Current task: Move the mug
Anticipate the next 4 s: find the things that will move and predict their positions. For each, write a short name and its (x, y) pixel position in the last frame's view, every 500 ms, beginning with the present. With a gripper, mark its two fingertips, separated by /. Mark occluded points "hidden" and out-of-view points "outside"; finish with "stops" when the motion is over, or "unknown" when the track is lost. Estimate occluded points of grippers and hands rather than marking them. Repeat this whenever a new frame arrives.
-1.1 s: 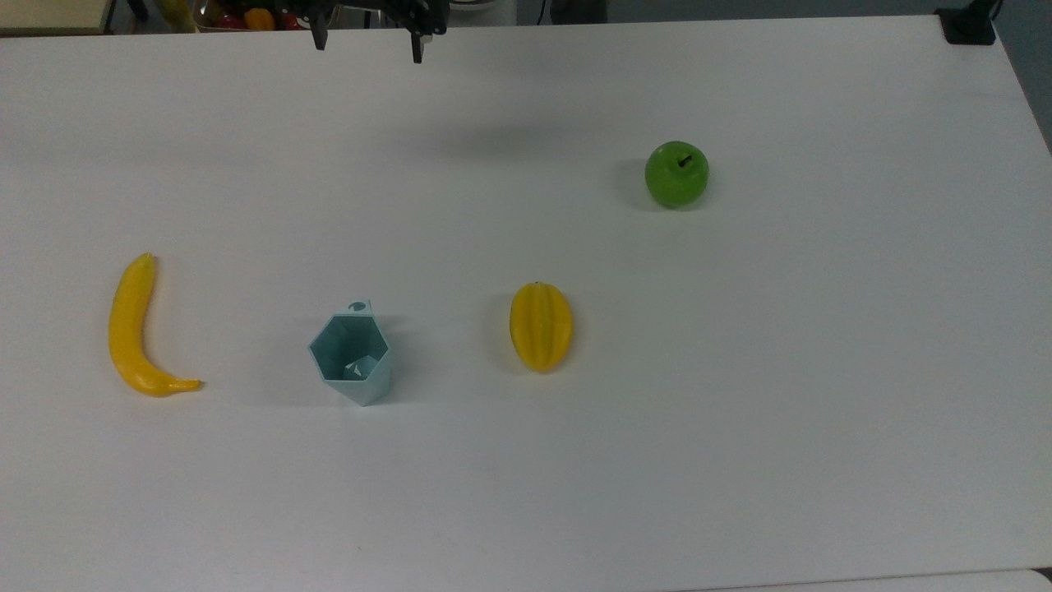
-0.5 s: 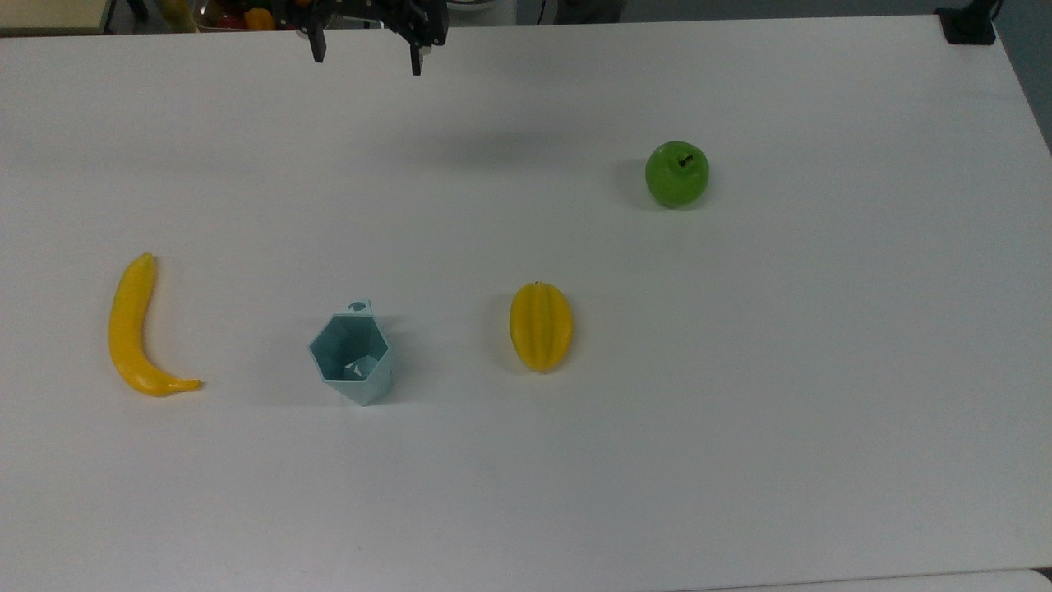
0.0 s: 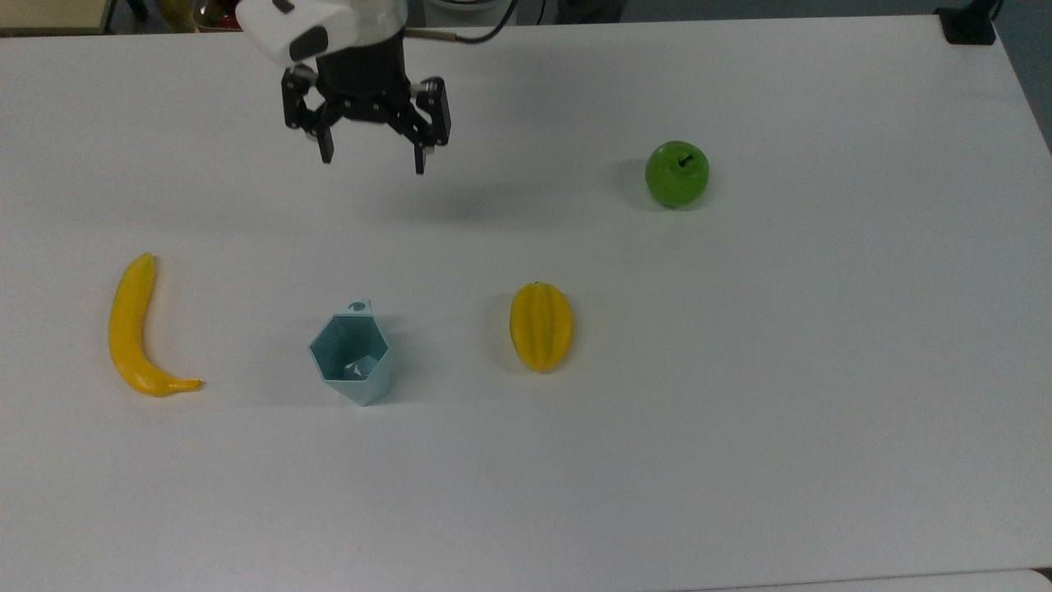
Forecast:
teal hexagonal mug: (353, 355) (353, 355) (353, 355) (353, 357) (365, 307) (406, 220) (431, 198) stops
gripper: (332, 151)/(416, 161) (342, 265)/(418, 272) (343, 310)/(402, 315) (359, 321)/(380, 323) (358, 284)/(380, 286) (410, 175)/(430, 177) (423, 166)/(457, 169) (398, 126)/(465, 134) (374, 49)/(454, 65)

